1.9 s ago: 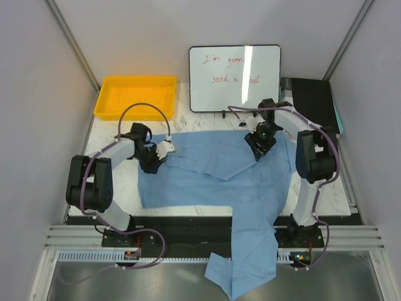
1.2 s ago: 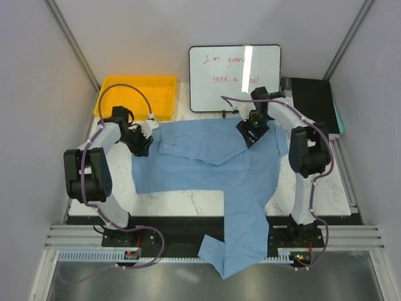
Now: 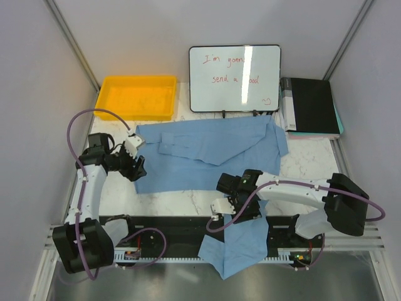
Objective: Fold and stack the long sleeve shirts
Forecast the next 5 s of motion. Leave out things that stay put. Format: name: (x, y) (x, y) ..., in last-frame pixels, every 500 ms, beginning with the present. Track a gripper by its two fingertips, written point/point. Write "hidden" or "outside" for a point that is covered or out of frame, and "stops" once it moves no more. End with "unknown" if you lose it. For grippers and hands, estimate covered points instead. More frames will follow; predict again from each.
blue long sleeve shirt: (221, 178) (221, 178) (221, 178) (221, 178) (221, 175) (221, 175) (221, 173) (218, 158) (211, 155) stops
robot's left gripper: (137, 164)/(146, 173) (141, 173)/(148, 183) (142, 173)/(147, 184) (143, 175)/(147, 186) (146, 194)/(146, 204) (149, 191)/(149, 196) (147, 188)/(147, 188) (149, 157)/(149, 157) (150, 151)/(150, 151) stops
robot's right gripper: (254, 219)/(249, 206) (250, 212)/(250, 212) (249, 219)/(247, 210) (247, 212)/(247, 212) (246, 204)/(246, 204) (246, 203)/(246, 203) (246, 200)/(246, 200) (244, 159)/(244, 159) (238, 139)/(238, 139) (238, 145)/(236, 131) (281, 159)/(285, 145)

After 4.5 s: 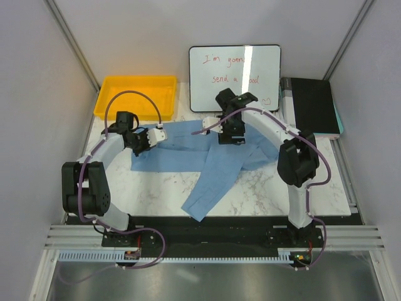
robot's left gripper: (149, 149)/(149, 149) (149, 151)/(149, 151) (148, 151)/(148, 151) (143, 152)/(143, 152) (139, 151)/(140, 153) (159, 124)/(163, 132) (200, 133)/(203, 139) (197, 139)/(200, 146) (196, 139)/(200, 146) (195, 142)/(198, 149) (195, 143)/(198, 150)
robot's right gripper: (238, 144)/(237, 129) (280, 163)/(284, 150) (271, 166)/(272, 154) (276, 162)/(276, 162) (275, 164)/(278, 155) (266, 146)/(270, 141) (247, 147)/(252, 144) (243, 154)/(249, 152) (245, 154)/(245, 154) (247, 145)/(250, 143) (251, 147)/(255, 144)

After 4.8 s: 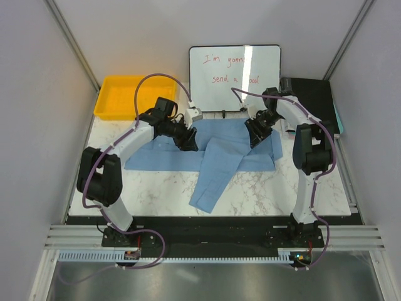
blue long sleeve shirt: (207, 151) (207, 151) (207, 151) (207, 151) (207, 151) (206, 161) (206, 162) (206, 162) (206, 162) (206, 161) (204, 156)
robot's left gripper: (195, 143)/(198, 150) (194, 144)/(198, 151) (193, 145)/(196, 152) (179, 138)/(184, 145) (160, 146)/(166, 153) (159, 161)/(162, 169) (164, 154)/(168, 164) (133, 131)/(149, 141) (129, 135)/(147, 139) (130, 135)/(148, 139) (151, 148)/(163, 152)
robot's right gripper: (251, 147)/(255, 145) (251, 149)/(254, 147) (251, 144)/(251, 144) (249, 130)/(249, 130) (260, 147)/(266, 142) (264, 163)/(269, 158) (247, 154)/(250, 147) (205, 201)/(202, 192) (196, 210)/(192, 201) (195, 206)/(195, 206) (187, 149)/(187, 149)

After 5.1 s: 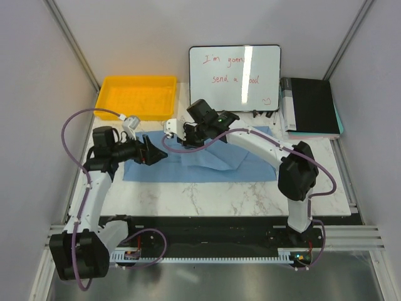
robot's left gripper: (155, 150)/(166, 154) (168, 156)/(179, 156) (181, 149)/(187, 149) (188, 146)/(188, 146) (206, 121)/(206, 121) (217, 99)/(217, 99) (205, 141)/(205, 141) (175, 150)/(175, 150) (158, 156)/(158, 156) (151, 154)/(151, 154) (133, 149)/(141, 152)
robot's right gripper: (185, 147)/(185, 147) (184, 145)/(184, 145) (184, 138)/(184, 138) (189, 136)/(192, 122) (241, 117)/(250, 109) (255, 130)/(264, 124) (255, 133)/(264, 127) (255, 136)/(264, 130) (256, 143)/(265, 136) (257, 144)/(265, 138) (255, 151)/(260, 147)

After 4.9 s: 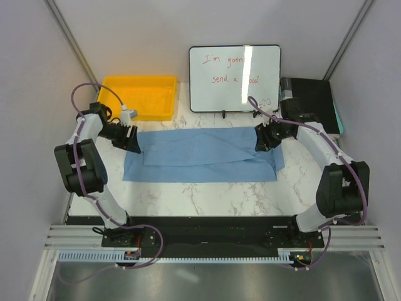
blue long sleeve shirt: (204, 155) (204, 155) (210, 159) (214, 167) (218, 176) (222, 179) (226, 189) (221, 189) (217, 187) (220, 187) (221, 184)
robot's left gripper: (133, 149)/(141, 152) (143, 152)/(149, 157) (149, 172)/(150, 178) (184, 208)/(182, 213) (180, 192)/(179, 198) (180, 208)/(178, 211) (216, 226)/(214, 230) (187, 204)/(187, 209) (182, 212)/(181, 216) (199, 223)/(198, 227) (218, 215)/(214, 228)
robot's right gripper: (256, 149)/(261, 145) (249, 162)/(251, 161) (254, 157)/(257, 154) (263, 150)/(271, 144) (261, 162)/(267, 158) (262, 165)/(267, 162) (263, 166)/(268, 163) (247, 164)/(250, 159) (242, 160)/(246, 153) (253, 163)/(258, 157) (249, 158)/(253, 153)

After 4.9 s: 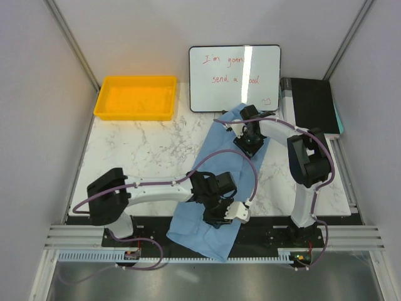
robot's left gripper: (220, 222)/(218, 228) (189, 179)/(189, 205) (210, 211)/(204, 225) (223, 220)/(217, 230) (224, 219)/(218, 228) (219, 224)/(219, 225) (205, 228)/(205, 228) (202, 211)/(193, 227) (196, 196)/(187, 219) (182, 214)/(169, 230) (176, 223)/(165, 235)
robot's right gripper: (249, 158)/(253, 154) (246, 148)/(257, 129) (241, 168)/(247, 162) (245, 172)/(249, 169) (245, 172)/(250, 169) (245, 172)/(250, 169) (245, 172)/(250, 169) (249, 173)/(254, 166) (232, 163)/(241, 147) (221, 232)/(215, 215) (228, 259)/(216, 247)

